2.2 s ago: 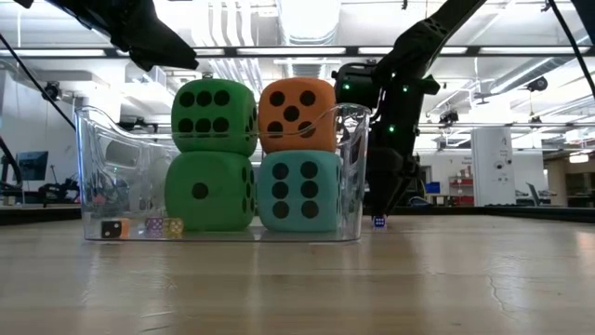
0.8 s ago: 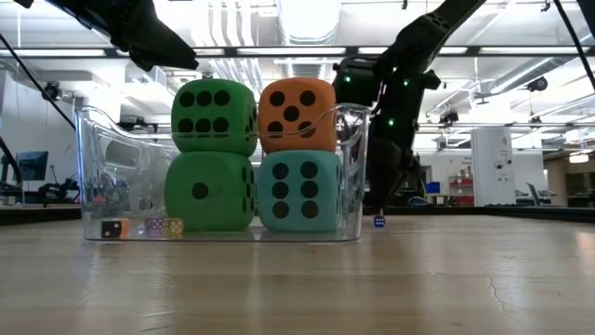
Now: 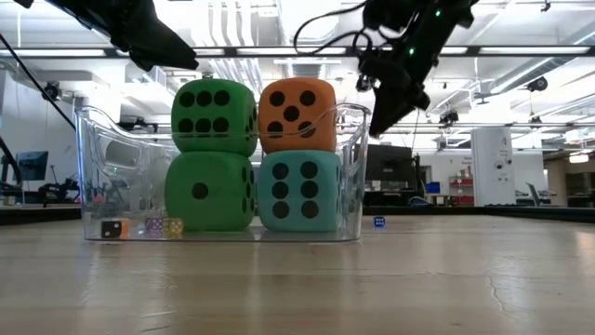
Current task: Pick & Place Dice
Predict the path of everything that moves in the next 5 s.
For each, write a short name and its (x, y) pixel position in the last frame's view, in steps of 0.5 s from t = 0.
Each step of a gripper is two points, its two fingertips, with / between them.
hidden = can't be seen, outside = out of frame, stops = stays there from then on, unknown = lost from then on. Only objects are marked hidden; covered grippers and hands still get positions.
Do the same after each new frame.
small red die: (375, 134) (369, 101) (353, 81) (330, 84) (319, 96) (316, 150) (294, 224) (257, 229) stops
robot's right gripper: (371, 136)/(373, 136) (369, 103)/(371, 104) (355, 49)/(354, 53) (334, 82)/(331, 85) (317, 100)/(314, 103) (317, 100)/(313, 105) (325, 106)/(315, 115) (330, 80)/(321, 90) (387, 29)/(371, 45) (415, 45)/(403, 57) (421, 98)/(414, 103)

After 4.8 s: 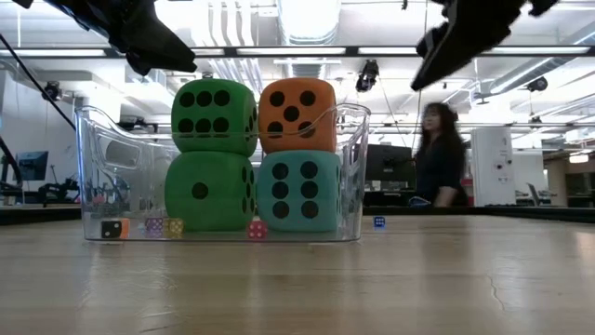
small blue die: (379, 221) (379, 221) (379, 221) (379, 221) (379, 221) hidden hidden hidden hidden hidden (348, 79)
robot's right gripper: (423, 80)/(414, 87) (417, 133)/(414, 136) (398, 174)/(395, 173) (380, 204)/(379, 202) (379, 216)/(378, 214) (375, 227)/(375, 225) (376, 228)/(376, 226) (376, 228)/(376, 227) (379, 203)/(378, 203) (374, 113)/(373, 115) (352, 74)/(348, 77)

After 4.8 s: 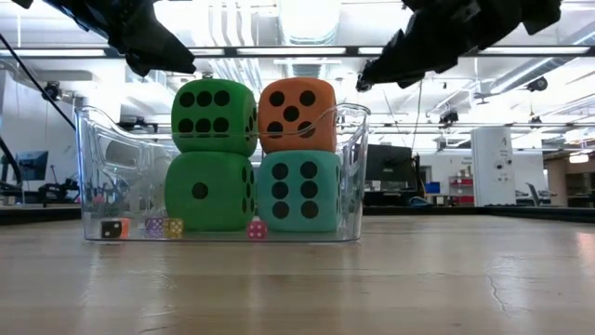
small red die: (257, 229) (257, 229) (257, 229) (257, 229) (262, 229) (267, 229) (267, 229) (267, 229) (264, 229) (237, 229) (204, 230)
small blue die: (364, 75) (324, 85) (321, 95) (319, 105) (318, 100) (320, 150) (319, 228) (313, 229) (306, 229) (283, 229) (253, 230)
clear plastic bin: (222, 175) (222, 175) (222, 175) (222, 175) (227, 175) (232, 175) (232, 175) (232, 175) (227, 175) (199, 175) (167, 175)
robot's right gripper: (365, 79)/(363, 81) (328, 82)/(324, 84) (319, 98)/(316, 100) (325, 106)/(319, 109) (349, 117)/(335, 122) (345, 96)/(334, 102) (358, 94)/(346, 101) (407, 124)/(397, 128) (381, 163)/(374, 164) (334, 175)/(329, 174) (338, 173)/(333, 171)

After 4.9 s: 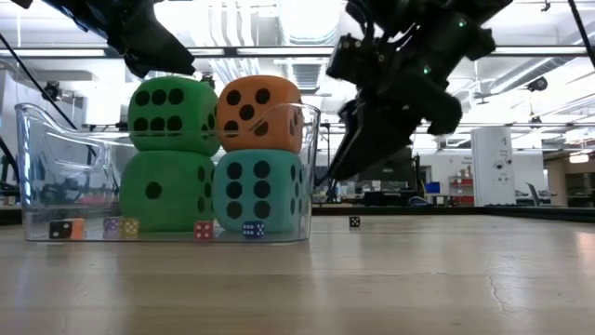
small black die: (354, 221) (354, 221) (354, 221) (354, 221) (354, 221) (354, 221) (354, 221) (353, 181) (351, 123) (338, 58) (302, 57)
robot's right gripper: (335, 180)/(330, 178) (353, 199)/(352, 197) (356, 210)/(355, 207) (356, 213)/(355, 210) (355, 213)/(355, 211) (353, 219)/(352, 216) (356, 225)/(355, 223) (352, 207)/(352, 207) (351, 126)/(351, 127) (348, 50)/(346, 52) (305, 69)/(303, 71)

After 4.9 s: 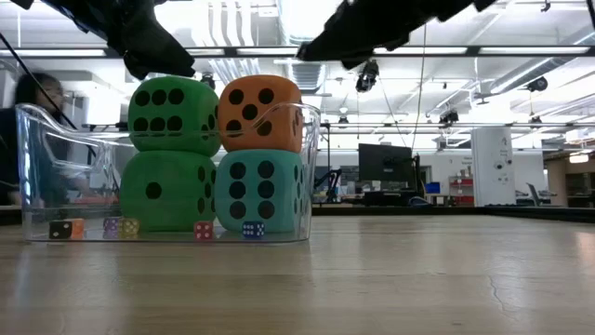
small black die: (303, 53) (299, 72) (295, 90) (294, 143) (295, 204) (295, 228) stops
robot's left gripper: (194, 74)/(193, 63) (194, 74)/(193, 64) (194, 74)/(193, 64) (194, 74)/(193, 64) (196, 58)/(195, 53) (178, 26)/(177, 26) (146, 9)/(146, 9) (123, 5)/(123, 5) (123, 11)/(123, 11) (137, 41)/(137, 41) (146, 71)/(146, 71)
robot's right gripper: (310, 51)/(308, 54) (293, 84)/(291, 85) (301, 91)/(291, 95) (313, 73)/(304, 77) (332, 22)/(332, 22) outside outside outside outside (490, 9)/(490, 9) (480, 47)/(480, 47)

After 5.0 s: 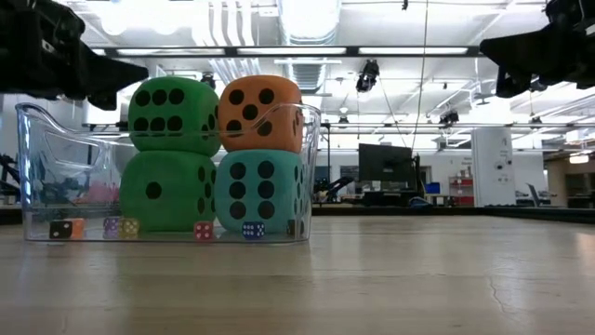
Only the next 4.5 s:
robot's right gripper: (480, 47)/(480, 47) (469, 77)/(469, 77) stops

